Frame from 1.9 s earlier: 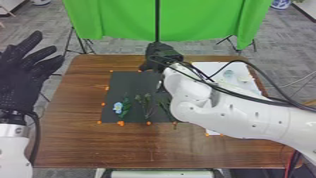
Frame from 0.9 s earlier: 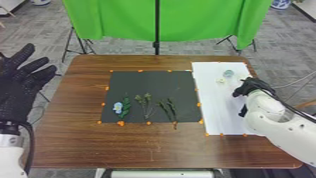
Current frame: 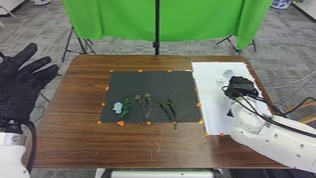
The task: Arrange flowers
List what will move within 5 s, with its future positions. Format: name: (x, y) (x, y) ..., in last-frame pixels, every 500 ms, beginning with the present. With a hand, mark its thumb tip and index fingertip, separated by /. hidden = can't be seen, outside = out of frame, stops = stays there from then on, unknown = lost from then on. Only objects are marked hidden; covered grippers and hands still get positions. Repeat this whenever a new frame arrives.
left robot hand: (40, 85)/(57, 68) (47, 73)/(64, 55) (53, 60)/(71, 42) (62, 52)/(81, 33) (71, 53)/(91, 36) (67, 50)/(87, 32) (66, 51)/(86, 32) (63, 53)/(82, 35) (49, 63)/(66, 46) (40, 79)/(56, 62) (40, 87)/(56, 71)
right robot hand: (232, 96)/(227, 94) (195, 87)/(190, 84) (158, 77)/(153, 75) (126, 71)/(120, 69) (122, 84)/(117, 82) (129, 94)/(122, 93) (129, 93)/(118, 91) (130, 90)/(117, 88) (134, 79)/(120, 77) (166, 70)/(153, 66) (221, 78)/(209, 75)

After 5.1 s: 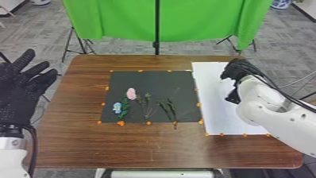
left robot hand: (40, 89)/(56, 72) (41, 89)/(57, 72) (42, 89)/(58, 72) (41, 88)/(57, 72) (40, 87)/(56, 71) (40, 86)/(55, 70) (39, 87)/(55, 70) (39, 87)/(55, 71) (43, 86)/(58, 70) (46, 85)/(62, 69) (48, 85)/(65, 69)
right robot hand: (233, 81)/(222, 77) (244, 88)/(235, 85) (255, 95)/(248, 93) (244, 92)/(238, 90) (229, 87)/(223, 85) (213, 82)/(207, 79) (179, 82)/(173, 80) (147, 85)/(142, 83) (146, 90)/(141, 88) (145, 95)/(139, 93) (145, 97)/(138, 95)

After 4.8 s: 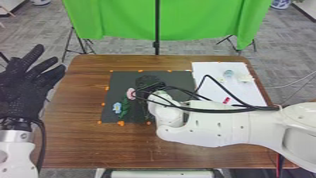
left robot hand: (48, 85)/(64, 68) (49, 86)/(65, 69) (49, 87)/(66, 71) (49, 90)/(65, 74) (49, 92)/(65, 75) (50, 92)/(67, 76) (50, 92)/(66, 76) stops
right robot hand: (144, 98)/(139, 96) (146, 97)/(137, 95) (149, 91)/(137, 88) (176, 74)/(163, 71) (219, 73)/(208, 69) (228, 84)/(219, 83) (223, 85)/(215, 87) (214, 83)/(208, 82) (205, 80)/(200, 77) (186, 86)/(181, 84) (167, 93)/(161, 92)

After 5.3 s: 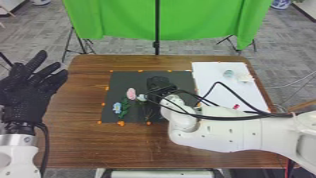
right robot hand: (155, 97)/(150, 96) (154, 98)/(148, 96) (155, 98)/(148, 96) (156, 97)/(147, 95) (157, 97)/(147, 94) (159, 96)/(150, 93) (161, 95)/(152, 92) (163, 92)/(153, 89) (165, 88)/(154, 85) (213, 66)/(202, 62) (249, 69)/(240, 67)

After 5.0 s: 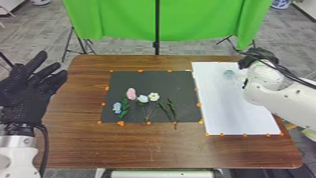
large cream flower: (244, 78) hidden hidden hidden hidden (169, 61) (164, 77) (164, 88) (163, 91) stops
right robot hand: (249, 69)/(240, 67) (249, 80)/(242, 81) (246, 86)/(241, 86) (243, 86)/(238, 85) (210, 76)/(205, 72) (176, 65)/(172, 60) (170, 82)/(166, 76) (169, 92)/(165, 87) (168, 95)/(164, 90) stops

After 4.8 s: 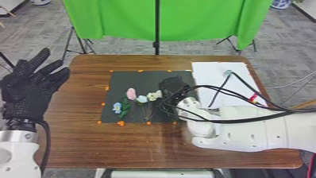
right robot hand: (167, 97)/(163, 92) (169, 97)/(164, 91) (170, 96)/(165, 89) (195, 75)/(188, 69) (232, 74)/(224, 73) (230, 82)/(222, 83) (227, 83)/(220, 85) (231, 82)/(226, 81) (218, 78)/(213, 76) (189, 91)/(184, 89) (180, 99)/(175, 97)

